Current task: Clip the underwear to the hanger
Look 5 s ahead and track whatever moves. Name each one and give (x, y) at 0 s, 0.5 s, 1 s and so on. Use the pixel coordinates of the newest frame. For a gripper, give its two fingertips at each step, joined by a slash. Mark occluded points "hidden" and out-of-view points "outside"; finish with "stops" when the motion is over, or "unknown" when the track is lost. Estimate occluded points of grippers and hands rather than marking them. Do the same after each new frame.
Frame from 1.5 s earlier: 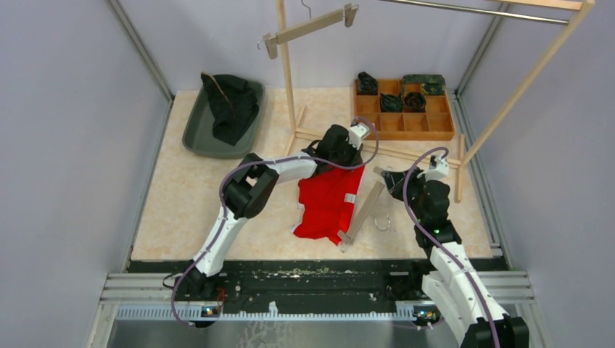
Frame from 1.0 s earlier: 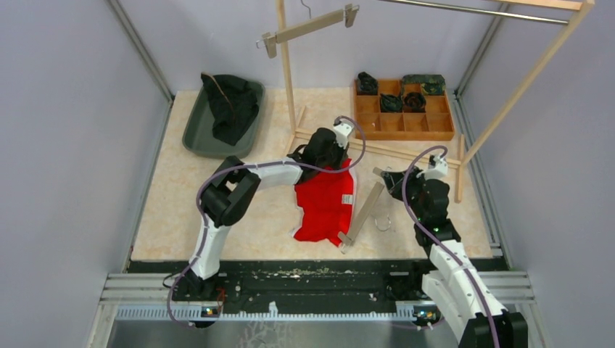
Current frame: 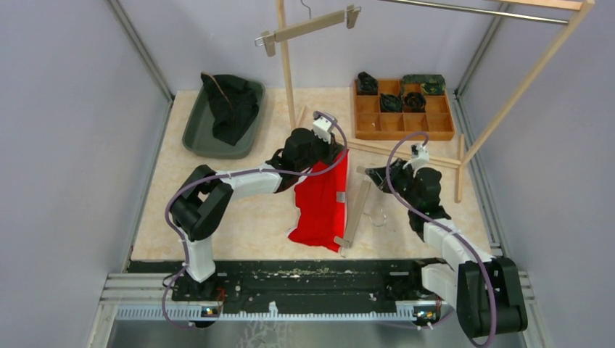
wooden clip hanger: (358, 209) (357, 207) (356, 206) (355, 205) (355, 205) (355, 204) (355, 203) (355, 202) (355, 200) (353, 197) (349, 191)
robot's left gripper: (342, 146)/(342, 146) (345, 145)/(345, 145) (346, 145)/(346, 145) (348, 144)/(348, 144) (349, 145)/(349, 145) (351, 145)/(351, 145) (351, 146)/(351, 146) (353, 145)/(353, 145) (352, 145)/(352, 145) (347, 145)/(347, 145) (337, 135)/(337, 135)
robot's right gripper: (370, 170)/(371, 170) (365, 168)/(366, 169) (361, 167)/(362, 168) (359, 167)/(360, 167) (358, 165)/(359, 165) (357, 165)/(358, 165) (357, 163)/(358, 163) (357, 162)/(358, 162) (352, 160)/(362, 160) (360, 159)/(376, 158) (358, 177)/(371, 176)

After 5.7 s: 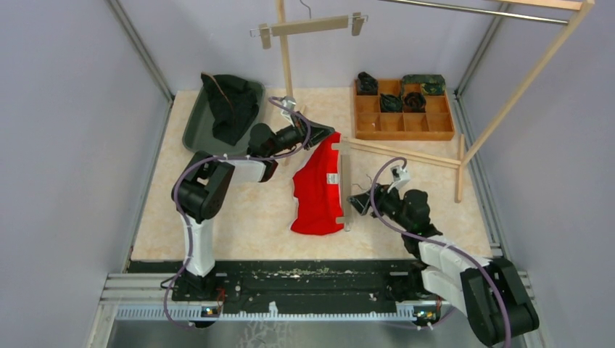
red underwear: (318, 186) (317, 186) (317, 186) (317, 185) (318, 183) (332, 156) (351, 119) (386, 73) (403, 52) (409, 41) (426, 40)
wooden clip hanger: (347, 184) (346, 184) (346, 184) (346, 183) (347, 180) (356, 153) (372, 116) (399, 66) (418, 40) (432, 26) (450, 24)
robot's left gripper: (333, 129)/(333, 129) (332, 129)/(332, 129) (331, 130)/(331, 130) (331, 129)/(331, 129) (323, 130)/(323, 130) (299, 123)/(303, 126) (287, 124)/(293, 127) (297, 144)/(306, 148) (289, 146)/(300, 150) (286, 151)/(297, 155) (285, 154)/(297, 158)
robot's right gripper: (348, 197)/(361, 196) (346, 200)/(357, 198) (342, 202)/(350, 200) (340, 201)/(343, 200) (343, 202)/(344, 201) (349, 180)/(350, 180) (368, 143)/(370, 143) (394, 96)/(396, 96) (407, 67)/(410, 67) (421, 49)/(424, 49) (438, 47)/(441, 48)

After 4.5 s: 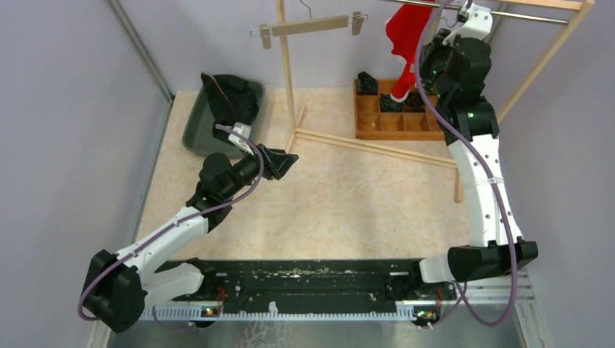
red underwear: (409, 40) (427, 40) (453, 40) (469, 40) (466, 64) (459, 98) (455, 98) (456, 98) (462, 88) stops
wooden clip hanger: (433, 25) (451, 23) (474, 22) (488, 22) (487, 34) (484, 50) stops
robot's left gripper: (286, 151)/(297, 155) (285, 154)/(297, 158) (285, 151)/(297, 155) (287, 152)/(300, 156) (289, 153)/(301, 156) (289, 153)/(301, 156) (271, 134)/(293, 133) (236, 112)/(259, 101) (218, 118)/(237, 105) (218, 111)/(237, 98) (210, 112)/(228, 99)
robot's right gripper: (422, 48)/(425, 49) (438, 47)/(441, 48) (458, 45)/(460, 46) (475, 44)/(477, 45) (468, 47)/(479, 53) (470, 38)/(497, 52) (467, 41)/(500, 54) (448, 53)/(483, 56) (418, 64)/(448, 58) (340, 70)/(367, 62) (310, 80)/(337, 70)

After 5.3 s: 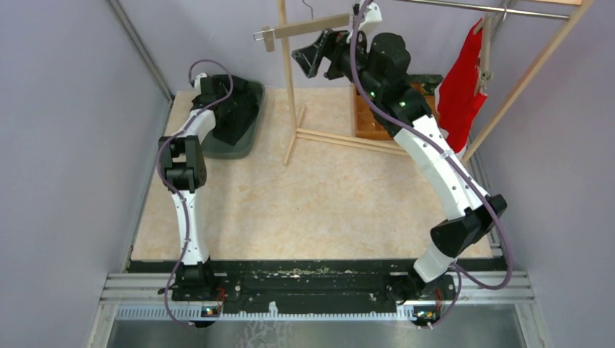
wooden clip hanger: (311, 25) (311, 25) (311, 24) (315, 23) (318, 20) (319, 19) (317, 20) (321, 35) (328, 63) (334, 93) (346, 116)
black underwear: (231, 107) (231, 107) (228, 105) (231, 115) (232, 123) (233, 123) (229, 120) (230, 110) (252, 121) (271, 148) (270, 157)
robot's left gripper: (213, 115)/(228, 105) (222, 113)/(222, 113) (222, 103)/(222, 103) (222, 96)/(222, 96) (223, 101)/(223, 101) (222, 102)/(222, 102) (219, 99)/(219, 99) (214, 85)/(214, 85) (240, 97)/(240, 97) (268, 140)/(268, 140) (260, 131)/(260, 131)
robot's right gripper: (293, 53)/(319, 49) (280, 35)/(303, 42) (283, 20)/(301, 34) (283, 21)/(296, 38) (288, 27)/(295, 38) (291, 26)/(295, 31) (287, 27)/(291, 31) (292, 46)/(296, 50) (302, 83)/(306, 86) (313, 122)/(318, 123) (327, 140)/(333, 141)

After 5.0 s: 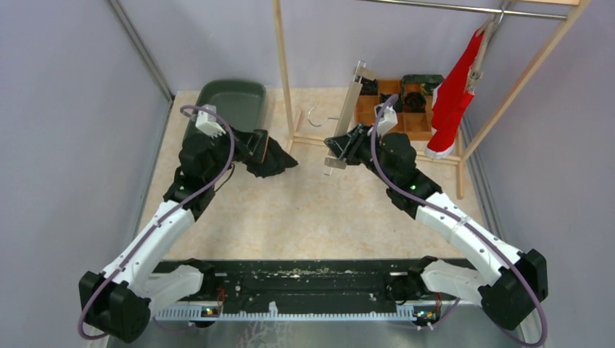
wooden clip hanger: (346, 115) (350, 124) (353, 129) (356, 135) (353, 143) (347, 150) (340, 152) (335, 154) (334, 153) (327, 151) (320, 147)
black underwear: (269, 157) (287, 168) (296, 184) stops
robot's left gripper: (260, 133)/(260, 133) (292, 180)/(298, 178) (305, 173)/(316, 168) (312, 186)/(328, 186) (296, 178)/(317, 177) (298, 168)/(315, 169) (304, 163)/(317, 163) (310, 157)/(316, 157) (313, 156)/(313, 156) (309, 143)/(309, 143) (304, 143)/(304, 143)
robot's right gripper: (327, 140)/(333, 140) (332, 149)/(338, 150) (335, 153)/(341, 153) (342, 159)/(349, 159) (340, 169)/(347, 169) (336, 172)/(342, 172) (331, 174)/(337, 173) (327, 177)/(333, 176) (324, 178)/(329, 177) (318, 165)/(331, 163) (319, 162)/(335, 160)

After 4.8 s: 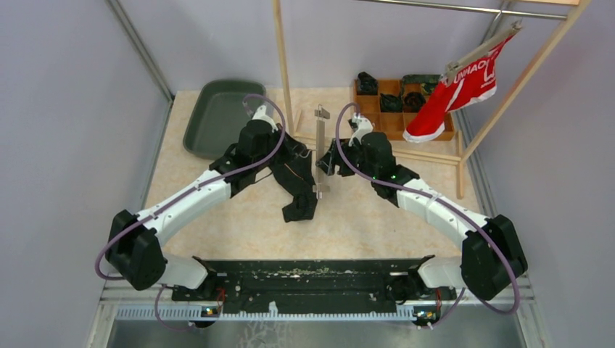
wooden clip hanger: (320, 151) (319, 143) (319, 138) (320, 135) (320, 134) (322, 133) (323, 133) (324, 133) (325, 136) (335, 143) (334, 145)
robot's left gripper: (305, 146)/(305, 146) (307, 134)/(307, 134) (310, 128)/(310, 128) (311, 126)/(311, 126) (311, 127)/(311, 127) (313, 125)/(313, 125) (313, 124)/(313, 124) (313, 124)/(313, 124) (314, 132)/(320, 127) (310, 119)/(319, 112) (291, 144)/(308, 139)
robot's right gripper: (317, 162)/(333, 160) (315, 162)/(333, 159) (319, 163)/(337, 159) (327, 164)/(345, 158) (324, 164)/(342, 157) (323, 165)/(339, 158) (325, 167)/(340, 160) (332, 164)/(338, 161) (333, 165)/(340, 162) (335, 168)/(342, 165) (347, 162)/(353, 161)

